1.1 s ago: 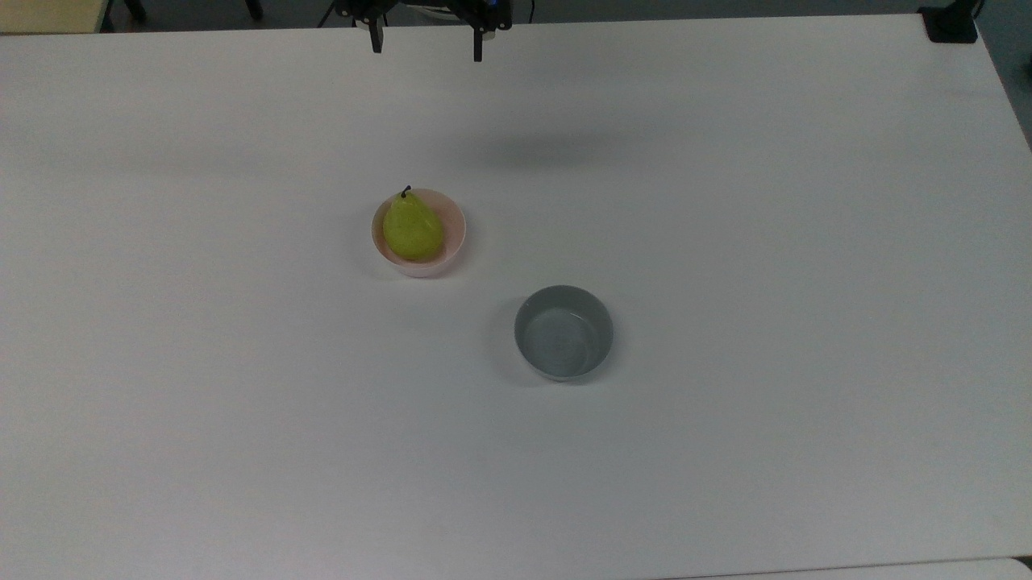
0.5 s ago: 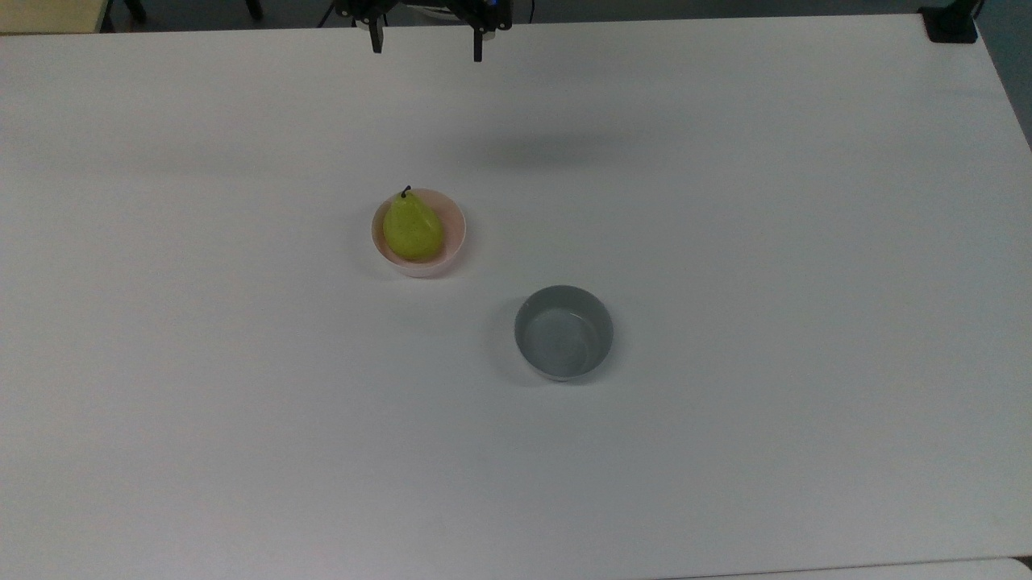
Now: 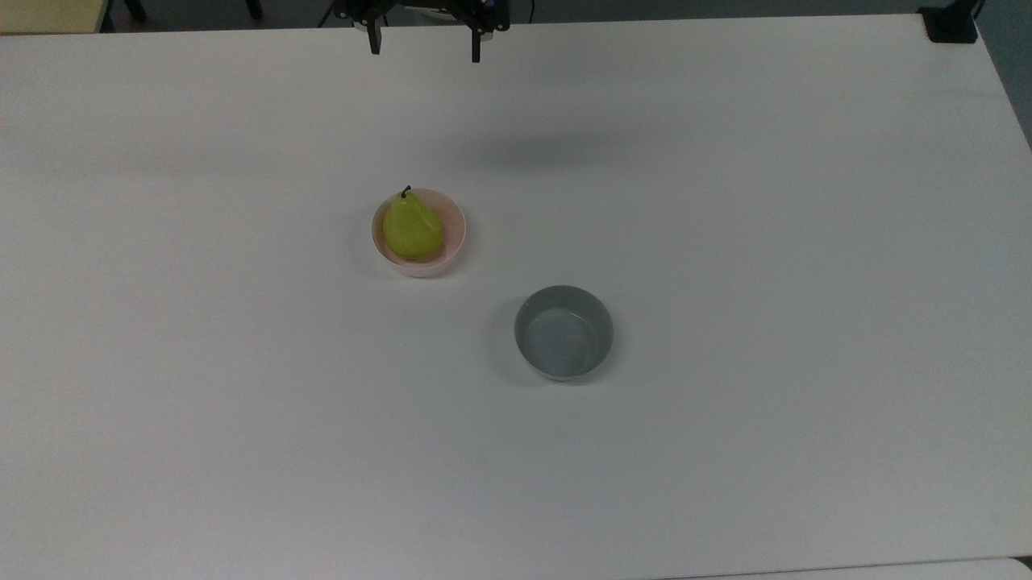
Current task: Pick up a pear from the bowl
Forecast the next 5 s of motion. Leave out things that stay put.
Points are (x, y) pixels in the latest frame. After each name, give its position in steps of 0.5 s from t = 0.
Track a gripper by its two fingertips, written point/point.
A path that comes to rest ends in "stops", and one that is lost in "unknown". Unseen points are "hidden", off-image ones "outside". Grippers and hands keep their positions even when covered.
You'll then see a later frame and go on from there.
green pear: (413, 227) (413, 227) (413, 227) (413, 227) (413, 227) (413, 227) (413, 227) (414, 227) (415, 228) (412, 216) (405, 192)
gripper: (379, 47)/(469, 54) (340, 57)/(430, 55) (331, 100)/(415, 93) (341, 157)/(418, 148) (355, 200)/(426, 190) (366, 222)/(435, 211) (379, 230)/(443, 219) (381, 238)/(444, 227) (389, 240)/(441, 231) (388, 240)/(440, 231) (375, 204)/(432, 196)

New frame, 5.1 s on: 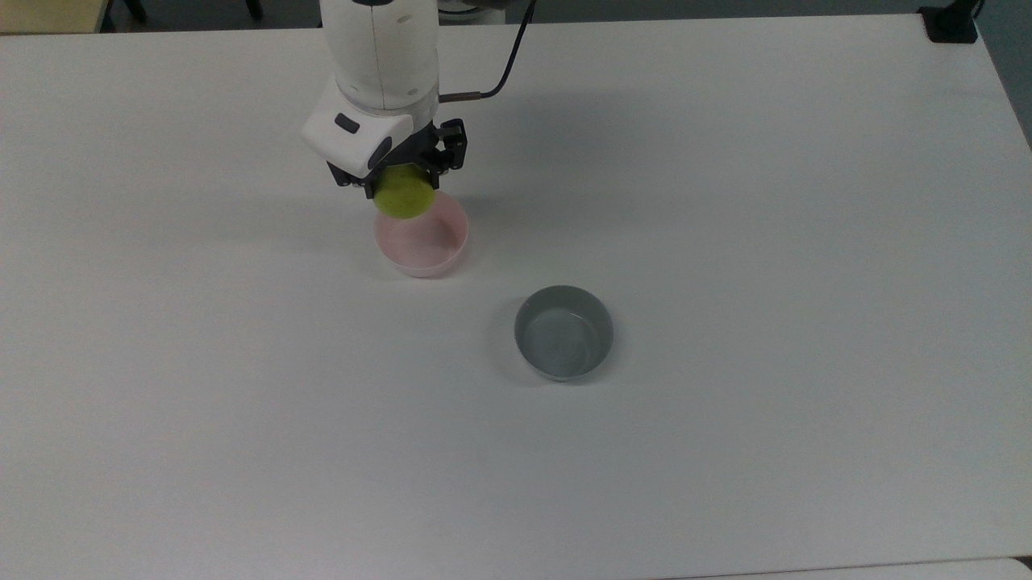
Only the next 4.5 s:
green pear: (403, 185) (346, 185) (255, 192) (260, 232) (262, 251) stops
gripper: (371, 194)/(430, 185) (310, 186)/(370, 181) (225, 201)/(286, 195) (231, 241)/(289, 236) (233, 260)/(288, 254) (223, 259)/(295, 251) (209, 253)/(285, 250) (296, 196)/(377, 196) (381, 84)/(468, 89) (377, 64)/(464, 71)

